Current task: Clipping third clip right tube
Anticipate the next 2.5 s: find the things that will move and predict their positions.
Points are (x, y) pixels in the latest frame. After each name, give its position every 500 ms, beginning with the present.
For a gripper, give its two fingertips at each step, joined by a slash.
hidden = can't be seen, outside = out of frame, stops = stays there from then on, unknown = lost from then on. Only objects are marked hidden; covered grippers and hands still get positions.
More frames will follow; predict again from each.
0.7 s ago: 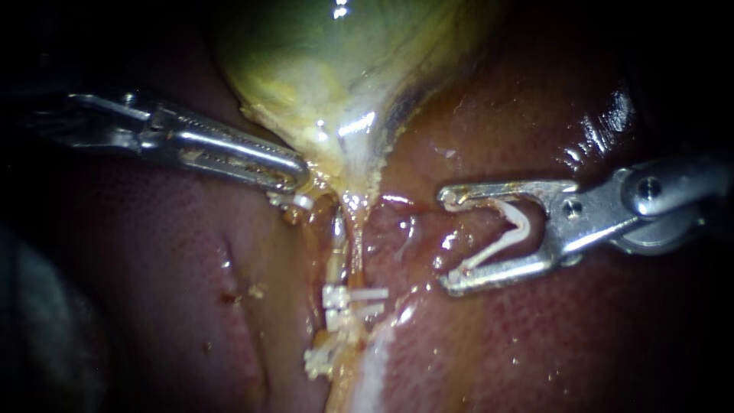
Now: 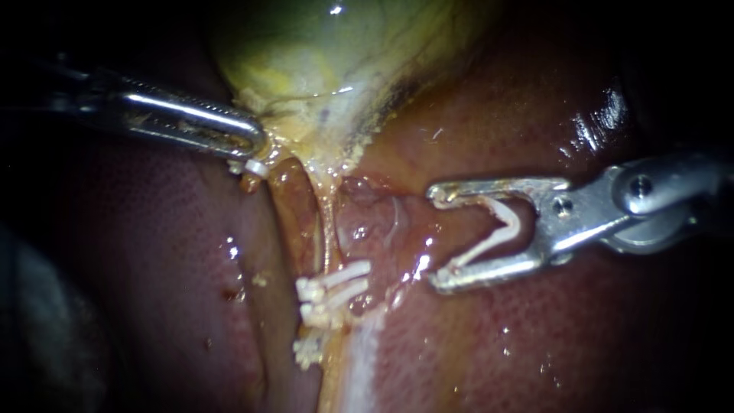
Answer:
white surgical clip: (479, 234) (411, 231) (343, 228) (320, 219) (318, 201) (315, 184)
right gripper: (429, 193)/(432, 281) (369, 200)/(362, 270) (310, 208)/(291, 258) (282, 201)/(266, 243) (279, 187)/(263, 219) (276, 174)/(260, 195)

